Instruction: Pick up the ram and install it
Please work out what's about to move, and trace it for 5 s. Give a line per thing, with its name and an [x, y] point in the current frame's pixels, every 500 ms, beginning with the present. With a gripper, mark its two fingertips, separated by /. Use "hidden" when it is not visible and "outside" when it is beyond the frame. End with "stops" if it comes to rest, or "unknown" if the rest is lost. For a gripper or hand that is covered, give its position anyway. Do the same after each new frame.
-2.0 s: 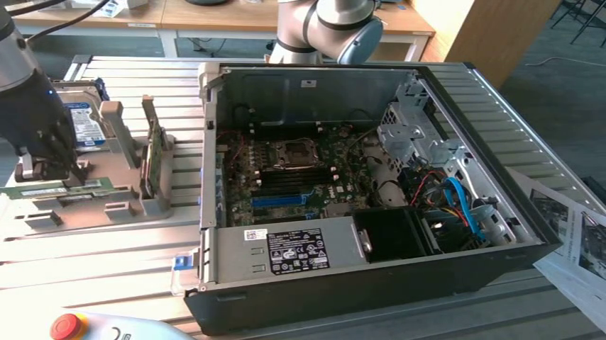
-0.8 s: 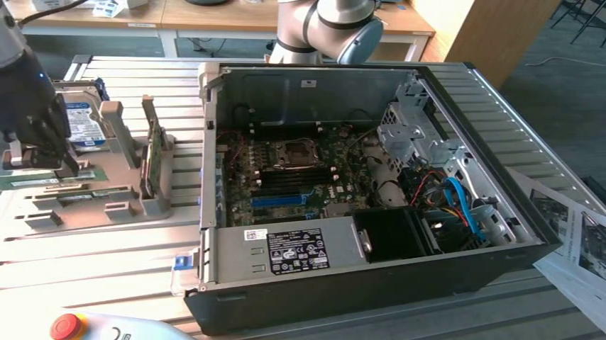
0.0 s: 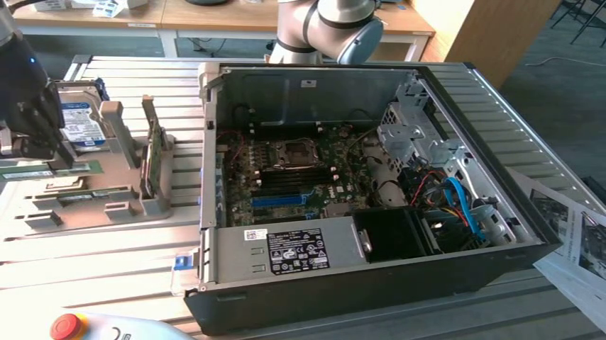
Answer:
green RAM stick: [42, 171] [37, 166] [33, 160] [28, 155] [24, 149] [18, 143] [13, 136] [8, 129] [4, 123] [1, 117] [0, 112]
gripper: [65, 166]/[65, 167] [61, 161]/[61, 162] [57, 156]/[56, 157] [53, 151]/[52, 152] [48, 144]/[47, 145] [43, 138]/[42, 139] [38, 132]/[37, 133] [32, 126]/[32, 127] [27, 119]/[26, 120] [22, 113]/[21, 114] [17, 108]/[17, 109]

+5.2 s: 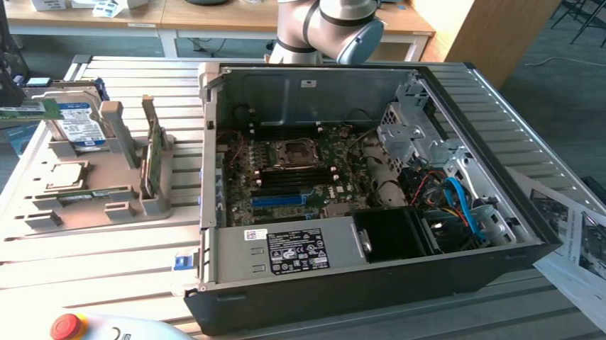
green RAM stick: [0, 110] [0, 110] [0, 110] [0, 110] [1, 110] [4, 110] [10, 110] [22, 110] [35, 110] [49, 110] [61, 109]
gripper: [16, 106]/[15, 107] [15, 106]/[15, 107] [15, 106]/[15, 107] [19, 106]/[18, 107] [24, 106]/[23, 107] [31, 106]/[30, 107] [38, 106]/[37, 107] [48, 105]/[48, 106] [61, 105]/[60, 106] [74, 105]/[73, 106] [87, 105]/[86, 106]

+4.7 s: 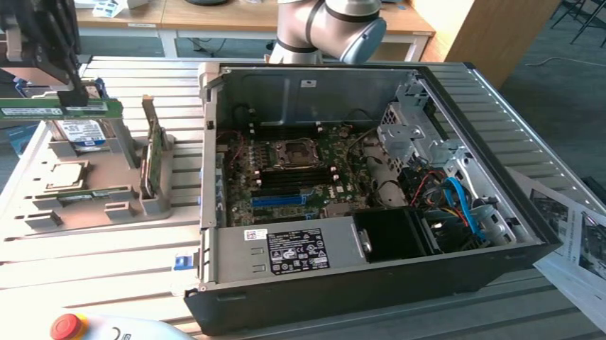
green RAM stick: [54, 110] [66, 109] [77, 109] [90, 109] [102, 109] [114, 109] [126, 108] [139, 108] [151, 108] [163, 108] [176, 108]
gripper: [79, 105]/[78, 106] [92, 105]/[92, 106] [105, 105]/[105, 106] [118, 105]/[118, 106] [129, 104]/[129, 105] [141, 104]/[141, 105] [152, 104]/[152, 105] [162, 104]/[162, 105] [174, 103]/[174, 104] [186, 103]/[186, 104] [199, 103]/[199, 104]

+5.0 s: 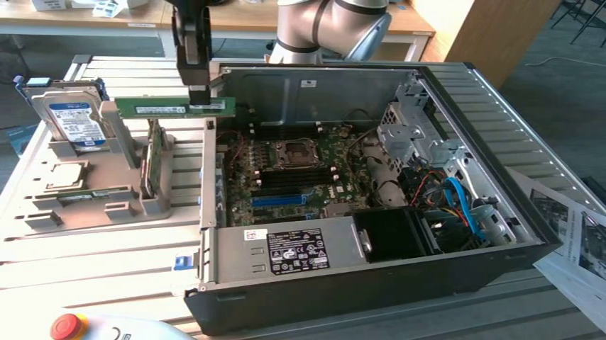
green RAM stick: [176, 108] [189, 107] [201, 107] [214, 107] [226, 107] [237, 107] [248, 107] [260, 107] [270, 107] [281, 107] [291, 107]
gripper: [199, 103]/[199, 104] [212, 103]/[212, 104] [224, 103]/[224, 104] [236, 103]/[236, 103] [248, 102]/[248, 103] [260, 102]/[260, 103] [271, 102]/[271, 103] [281, 102]/[282, 103] [292, 102]/[292, 103] [302, 102]/[303, 103] [312, 101]/[312, 102]

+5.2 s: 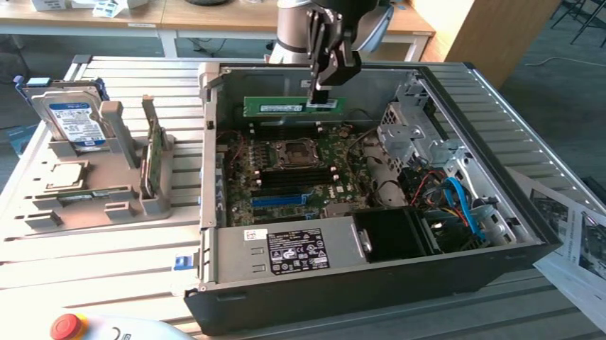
green RAM stick: [294, 107] [303, 107] [311, 107] [312, 107] stops
gripper: [316, 101]/[316, 102] [325, 101]/[325, 102] [332, 101]/[333, 102] stops

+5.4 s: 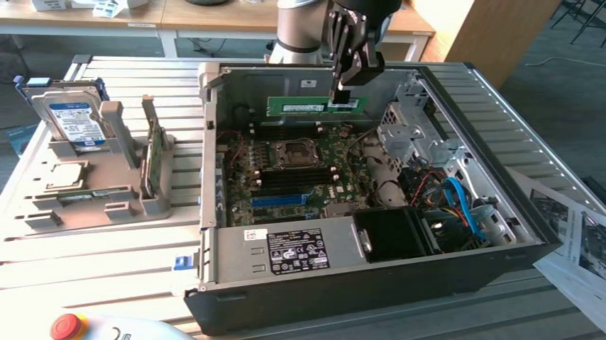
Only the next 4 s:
green RAM stick: [316, 106] [316, 104] [316, 100] [316, 96] stops
gripper: [337, 101]/[337, 102] [336, 101]/[337, 102] [336, 94]/[336, 95] [335, 92]/[335, 93] stops

